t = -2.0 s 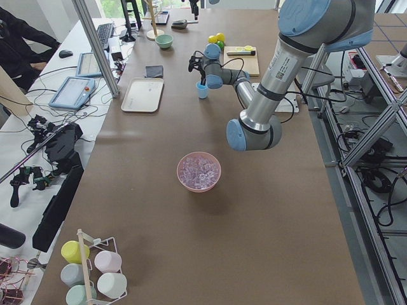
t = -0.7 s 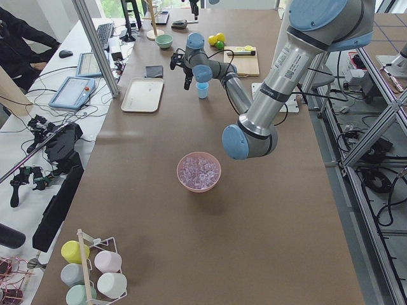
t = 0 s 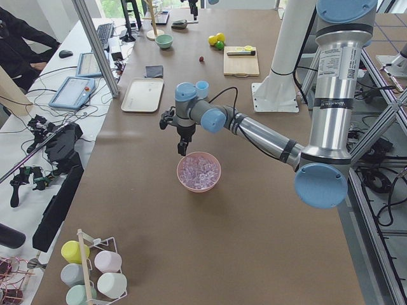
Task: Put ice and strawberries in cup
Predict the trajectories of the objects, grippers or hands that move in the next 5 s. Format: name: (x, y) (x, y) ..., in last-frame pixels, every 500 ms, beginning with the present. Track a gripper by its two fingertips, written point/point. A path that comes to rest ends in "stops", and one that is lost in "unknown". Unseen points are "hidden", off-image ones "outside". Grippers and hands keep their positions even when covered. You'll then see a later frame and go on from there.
clear ice cube: (200, 180) (200, 180) (200, 180) (200, 180) (200, 180) (200, 180) (198, 178) (194, 174) (191, 169) (188, 147) (185, 110)
robot's left gripper: (184, 156)/(189, 143) (194, 177)/(198, 163) (199, 178)/(202, 164) (201, 180)/(203, 167) (201, 181)/(202, 169) (202, 181)/(203, 172) (202, 181)/(203, 173) (203, 178)/(203, 174) (195, 173)/(196, 169) (179, 145)/(180, 140) (180, 105)/(181, 101)

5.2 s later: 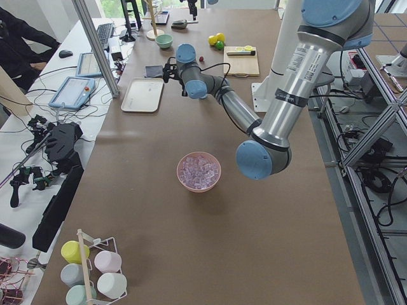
clear ice cube: (184, 96) (202, 83) hidden hidden hidden hidden hidden hidden hidden hidden hidden
robot's left gripper: (186, 95)/(187, 91) (202, 81)/(203, 78) (202, 82)/(203, 79) (202, 83)/(203, 80) (202, 85)/(203, 82) (201, 84)/(202, 79) (199, 87)/(200, 74) (190, 91)/(191, 78) (181, 104)/(183, 90) (176, 110)/(180, 95) (176, 110)/(179, 95)
robot's right gripper: (194, 22)/(191, 16) (195, 22)/(191, 16) (195, 22)/(191, 16) (195, 22)/(191, 16) (195, 22)/(191, 16) (194, 21)/(190, 15) (190, 19)/(186, 13) (191, 26)/(187, 19) (194, 38)/(190, 32) (199, 52)/(195, 46) (201, 58)/(198, 51)

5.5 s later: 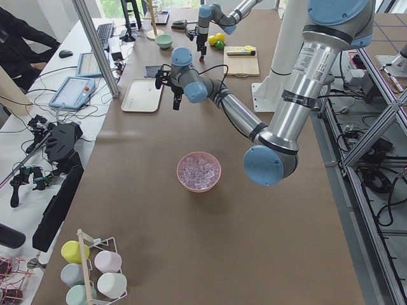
red strawberry: (202, 59) (202, 59) (201, 62) (201, 67) (201, 72) (202, 80) hidden hidden hidden hidden hidden
robot's left gripper: (176, 110)/(179, 95) (176, 110)/(179, 95) (176, 110)/(179, 95) (170, 122)/(175, 107) (162, 157)/(169, 140) (162, 169)/(169, 150) (162, 169)/(169, 150) (161, 168)/(168, 150) (161, 169)/(168, 151) (159, 167)/(166, 149) (158, 167)/(164, 148)
robot's right gripper: (203, 61)/(199, 55) (203, 61)/(201, 58) (200, 58)/(199, 55) (195, 58)/(194, 57) (201, 72)/(200, 70) (203, 83)/(202, 81) (204, 85)/(202, 83) (204, 85)/(200, 79) (197, 81)/(193, 74) (185, 68)/(183, 61) (183, 40)/(180, 33)

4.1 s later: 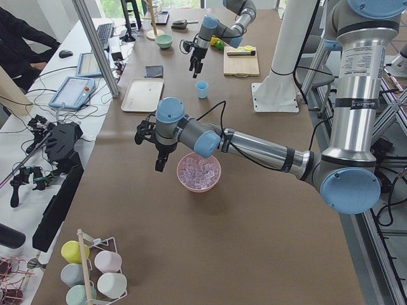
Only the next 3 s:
robot's left gripper: (161, 169)/(168, 151) (159, 166)/(166, 148) (157, 171)/(163, 152) (160, 218)/(166, 195) (162, 222)/(167, 198) (164, 205)/(168, 184) (163, 204)/(167, 183)
robot's right gripper: (194, 79)/(191, 73) (184, 64)/(182, 57) (183, 35)/(181, 27) (191, 20)/(189, 12) (196, 16)/(195, 9) (198, 11)/(198, 5) (199, 8)/(199, 2)

